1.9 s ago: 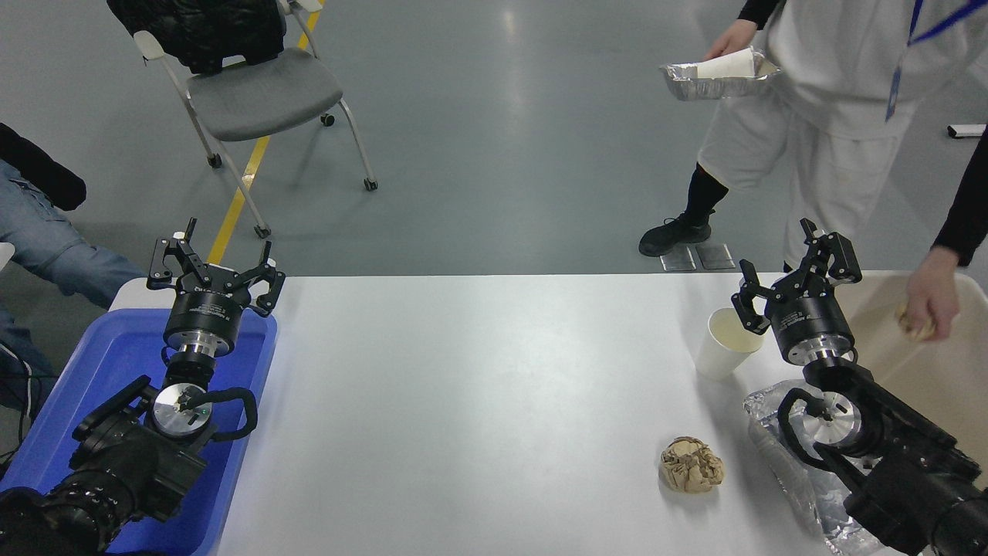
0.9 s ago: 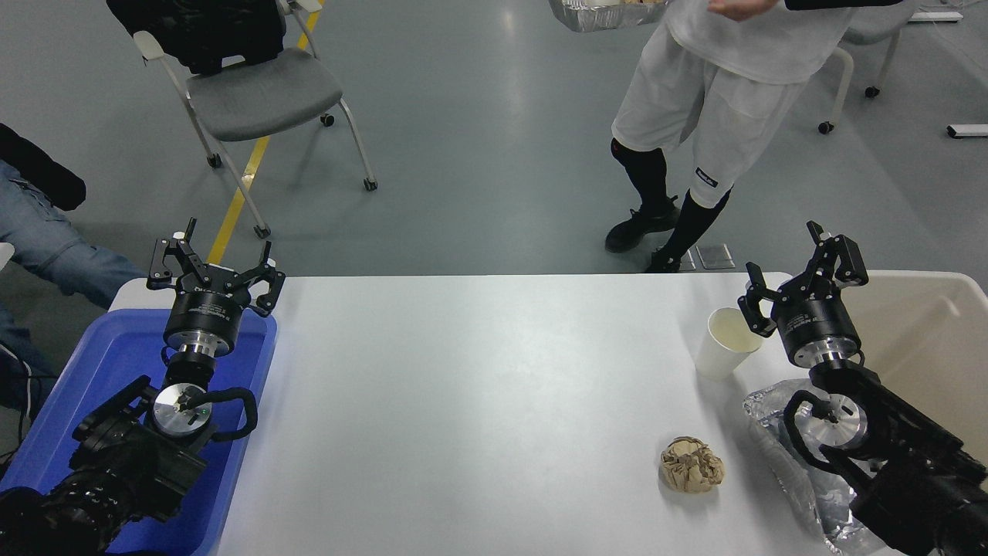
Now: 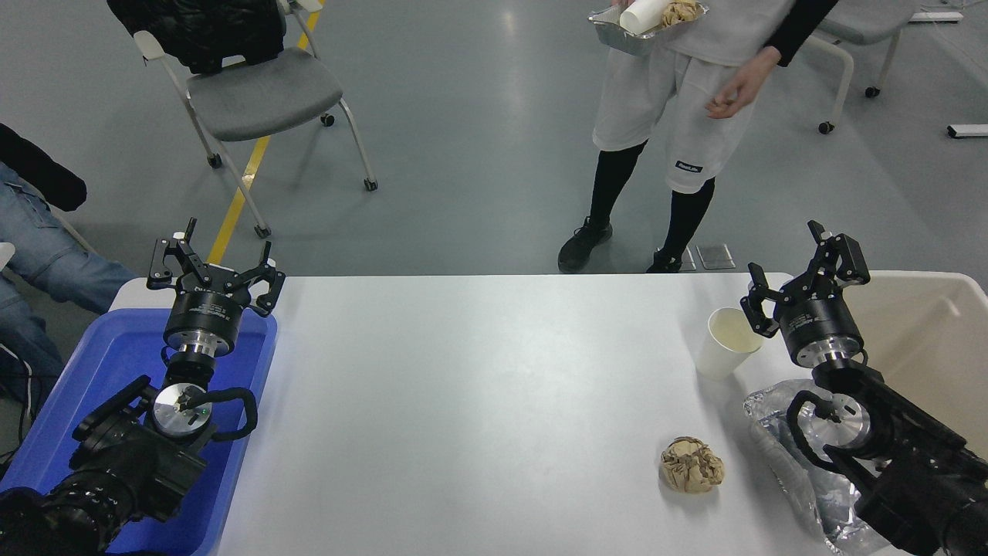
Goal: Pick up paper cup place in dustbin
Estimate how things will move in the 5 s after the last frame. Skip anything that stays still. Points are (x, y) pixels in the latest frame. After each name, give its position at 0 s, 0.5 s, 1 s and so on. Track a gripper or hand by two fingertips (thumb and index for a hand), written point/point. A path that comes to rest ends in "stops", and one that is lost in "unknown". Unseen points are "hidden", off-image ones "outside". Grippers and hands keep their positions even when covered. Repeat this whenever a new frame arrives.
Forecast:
foil tray with litter: (648, 26) (633, 26) (642, 22) (641, 23) (636, 24) stops
left hand: (616, 5)/(621, 22) (602, 5)/(608, 22) (619, 6)/(620, 22) (621, 5)/(621, 22) (611, 6)/(615, 23) (601, 10)/(600, 36) (599, 11)/(600, 40) (596, 12)/(603, 40) (591, 14)/(596, 42) (607, 9)/(605, 34) (605, 11)/(604, 31)
right hand: (718, 99)/(707, 113) (664, 16)/(660, 44) (673, 14)/(666, 39) (673, 15)/(666, 41) (668, 15)/(661, 43) (663, 15)/(657, 42) (666, 15)/(662, 42) (662, 20)/(655, 48) stops
robot's right gripper: (802, 222)/(747, 261) (812, 209)/(775, 258) (828, 160)/(822, 216) (866, 91)/(867, 150) (791, 173)/(829, 214) (769, 237)/(837, 251) (747, 246)/(820, 242) (730, 273)/(798, 266) (717, 305)/(778, 300) (699, 310)/(753, 308) (714, 325)/(767, 321)

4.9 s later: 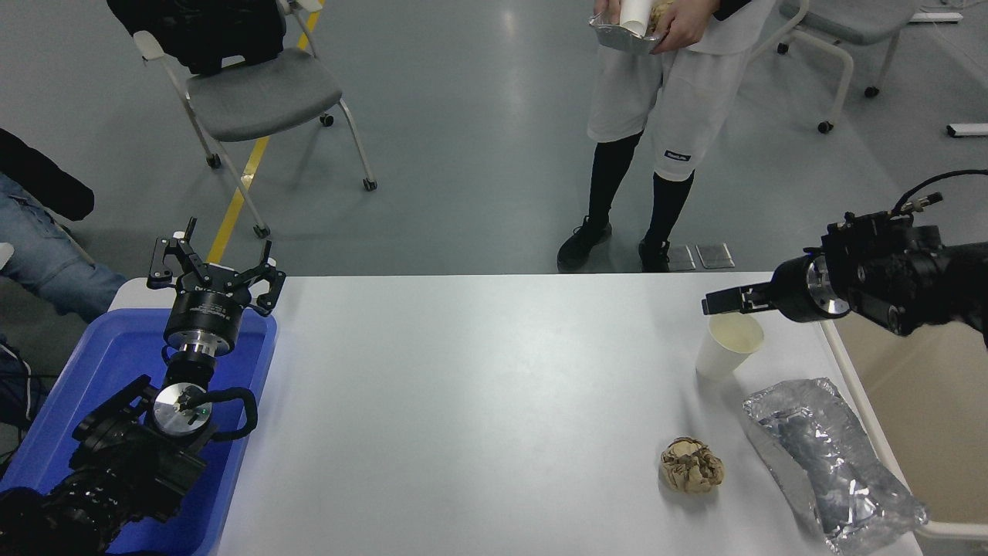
white paper cup: (727, 343) (727, 343) (727, 343) (723, 344) (733, 340) (756, 323) (781, 292) (815, 247) (846, 198) (902, 186) (960, 197)
right hand: (658, 25)/(651, 52) (658, 23)/(655, 47) (656, 20)/(654, 43) (657, 20)/(655, 43) (657, 23)/(654, 44) (653, 22)/(649, 44) (649, 17)/(644, 42) (639, 13)/(637, 38) (623, 12)/(630, 39) (625, 15)/(637, 34) (629, 15)/(646, 26)
robot's right gripper: (711, 317)/(764, 313) (728, 330)/(782, 325) (725, 336)/(773, 333) (743, 339)/(743, 339) (747, 337)/(747, 337) (786, 322)/(786, 322) (802, 292)/(802, 292) (849, 236)/(849, 236) (881, 187)/(881, 187) (931, 181)/(931, 181) outside

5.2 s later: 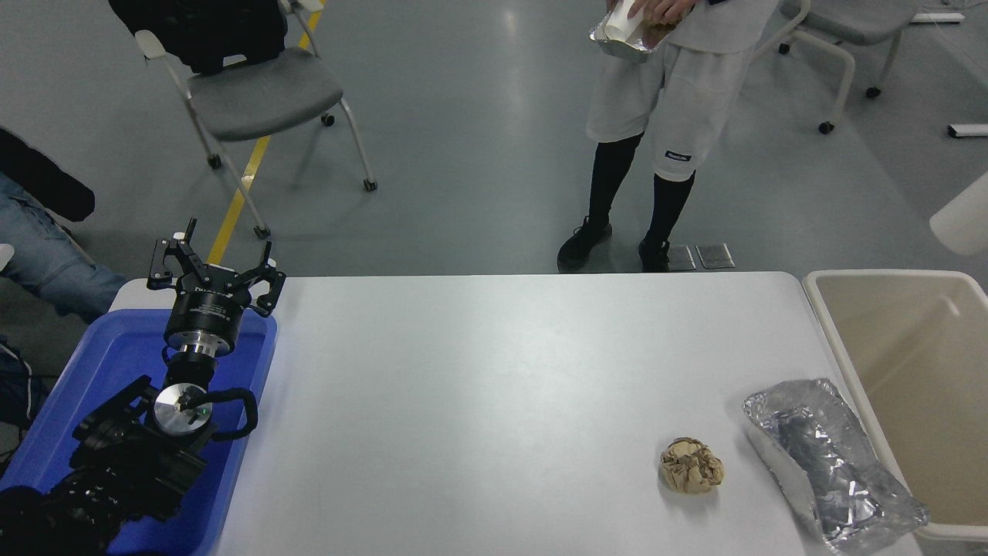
white paper cup: (979, 207) hidden hidden hidden (979, 366) hidden hidden hidden hidden hidden hidden
foil tray with litter: (628, 36) (635, 41) (654, 47) (656, 53) (642, 50) (642, 45) (643, 45) (642, 46) (639, 45) (637, 46) (631, 42)
left hand: (614, 6)/(613, 29) (626, 11)/(618, 27) (647, 19)/(634, 31) (652, 24)/(634, 35) (634, 19)/(615, 32) (633, 14)/(614, 29) (628, 17)/(613, 29) (622, 19)/(612, 32) (616, 14)/(607, 34) (622, 17)/(609, 32) (610, 15)/(601, 28)
right hand: (630, 14)/(648, 23) (652, 23)/(655, 41) (677, 30)/(672, 52) (678, 33)/(672, 57) (659, 26)/(655, 50) (659, 23)/(656, 44) (661, 23)/(658, 44) (663, 20)/(663, 39) (662, 11)/(668, 26) (659, 26)/(658, 47) (653, 9)/(662, 25)
robot's right gripper: outside outside outside outside outside outside outside (978, 333)/outside (960, 297)/outside (895, 274)/(963, 301) (829, 285)/(901, 298)

